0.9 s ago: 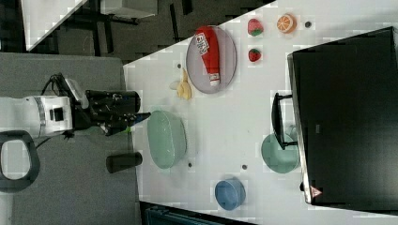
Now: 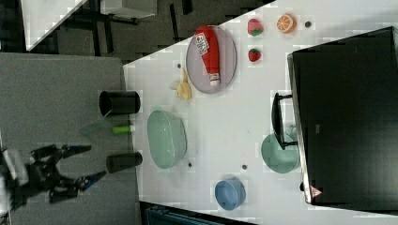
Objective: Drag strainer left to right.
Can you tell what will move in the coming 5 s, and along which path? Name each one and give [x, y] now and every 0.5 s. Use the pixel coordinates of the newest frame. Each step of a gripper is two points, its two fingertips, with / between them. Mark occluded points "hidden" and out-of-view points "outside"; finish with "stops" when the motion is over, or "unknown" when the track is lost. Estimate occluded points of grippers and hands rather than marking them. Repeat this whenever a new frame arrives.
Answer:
green oval strainer: [167, 139] [167, 139] [167, 139] [167, 139] [168, 141] [171, 142] [176, 141] [189, 138] [205, 133] [221, 129] [228, 129]
black robot gripper: [91, 148]/[106, 172] [114, 145]/[125, 167] [137, 142]/[143, 163] [167, 136]/[170, 157] [171, 135]/[174, 156] [175, 133]/[177, 156] [179, 132]/[182, 155] [194, 127]/[197, 152] [213, 122]/[215, 148] [231, 116]/[232, 144] [226, 118]/[230, 146]

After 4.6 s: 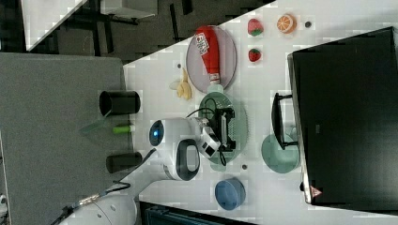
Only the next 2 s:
green oval strainer: [223, 128] [229, 129] [234, 131] [239, 132] [239, 132]
black robot gripper: [233, 116]/[234, 144] [225, 119]/[230, 146] [218, 122]/[225, 148] [203, 127]/[213, 152] [138, 140]/[152, 168]

